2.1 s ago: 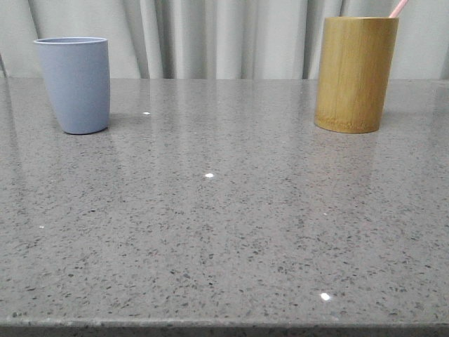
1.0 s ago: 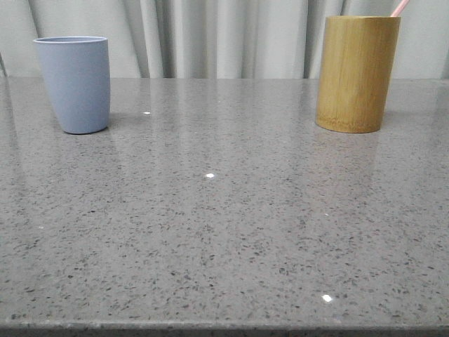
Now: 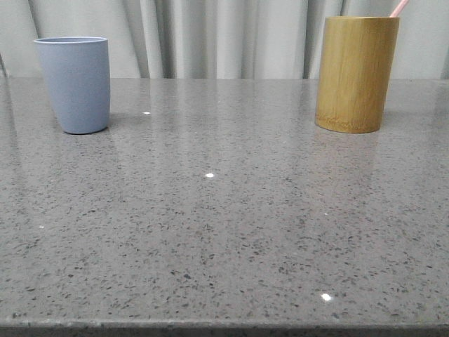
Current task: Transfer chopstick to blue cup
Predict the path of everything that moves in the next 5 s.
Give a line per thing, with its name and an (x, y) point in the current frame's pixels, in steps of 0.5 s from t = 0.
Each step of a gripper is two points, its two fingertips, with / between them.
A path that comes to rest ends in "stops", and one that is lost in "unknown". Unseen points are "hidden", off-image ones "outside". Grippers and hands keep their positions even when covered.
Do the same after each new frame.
blue cup: (76, 84) (76, 84) (76, 84) (76, 84) (76, 84) (76, 80) (102, 57) (168, 14) (219, 72) (215, 90) (216, 91)
left gripper: outside outside outside outside (5, 47)/(62, 34) (23, 70)/(61, 61) (38, 67)/(46, 65) outside (187, 51)/(198, 49) (184, 66)/(197, 65) (184, 59)/(211, 60)

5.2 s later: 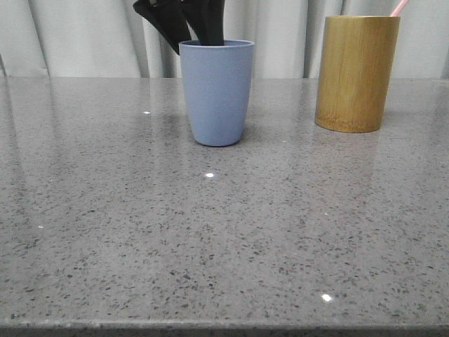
pink chopstick: (382, 32) (382, 32) (382, 32) (382, 32) (382, 32) (382, 32) (382, 32) (384, 32) (383, 31) (375, 18) (368, 7)
left gripper: (184, 56)/(217, 58) (175, 39)/(210, 41) outside outside outside outside outside outside outside outside outside

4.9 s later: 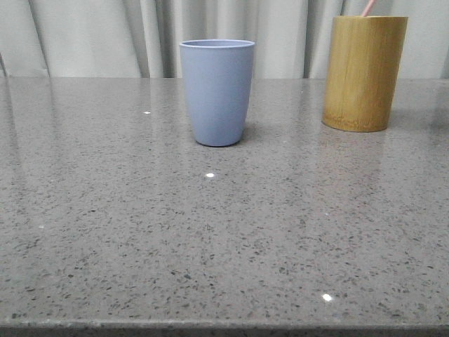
pink chopstick: (368, 7) hidden hidden (240, 33) (250, 41) (247, 43) stops

